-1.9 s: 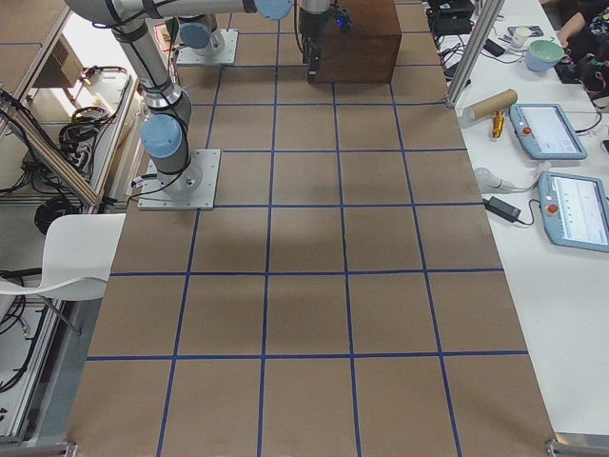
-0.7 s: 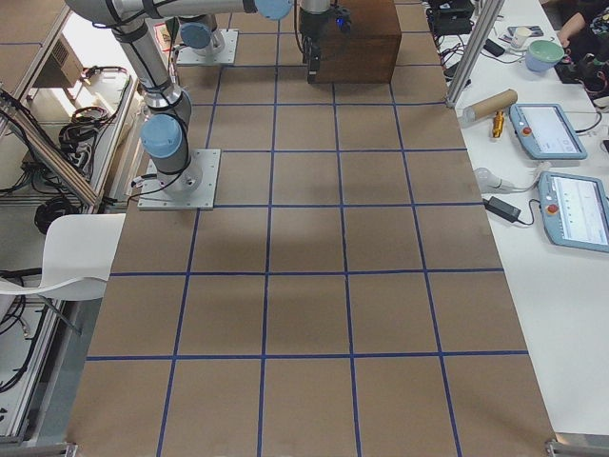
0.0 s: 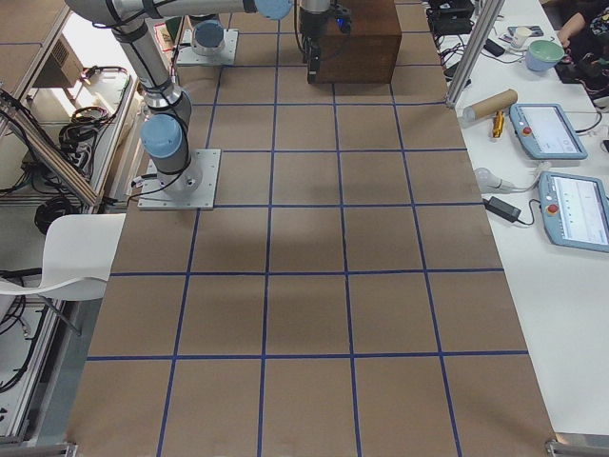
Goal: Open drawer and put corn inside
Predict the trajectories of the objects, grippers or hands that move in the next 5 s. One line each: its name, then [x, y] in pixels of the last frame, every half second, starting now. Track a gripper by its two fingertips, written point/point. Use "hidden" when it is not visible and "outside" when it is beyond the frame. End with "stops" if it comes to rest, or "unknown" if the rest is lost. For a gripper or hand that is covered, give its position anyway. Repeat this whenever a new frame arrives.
robot's left gripper: outside outside outside outside/[332, 1] [339, 2]/[340, 5] [340, 7]/[340, 9] [340, 10]/[341, 13] stops

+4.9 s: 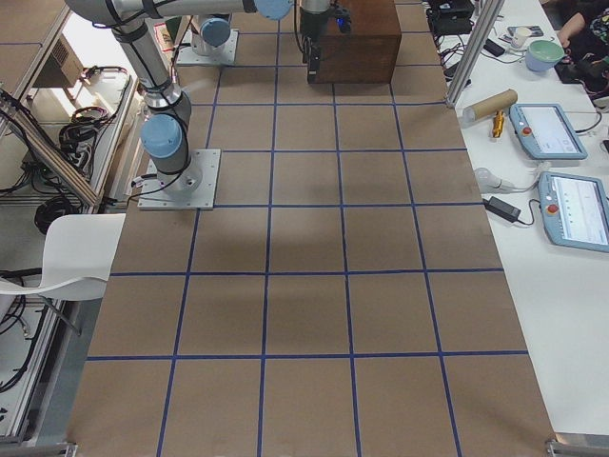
robot's left gripper: [340, 14]/[342, 16] [338, 11]/[339, 14] [336, 9]/[338, 12] [336, 6]/[338, 9] [335, 5]/[337, 8] [334, 3]/[337, 7] [333, 2]/[336, 5] outside/[334, 3] outside/[333, 2] outside outside

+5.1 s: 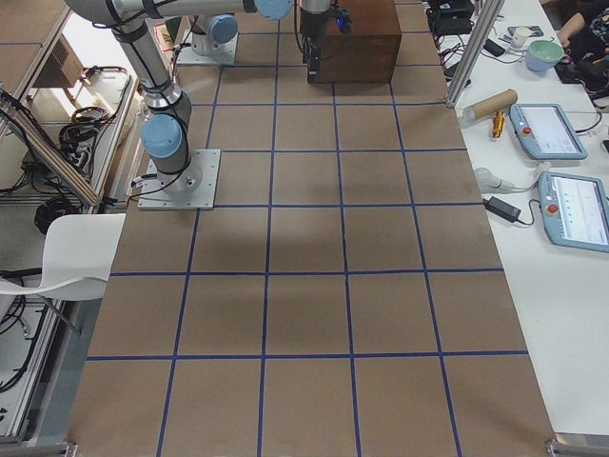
robot's left gripper: outside outside outside outside/[324, 7] [326, 4]/[325, 12] [325, 7]/[324, 15] [326, 6]/[325, 14] [326, 9]/[326, 13] [326, 8]/[326, 12] [327, 8]/[327, 10] outside

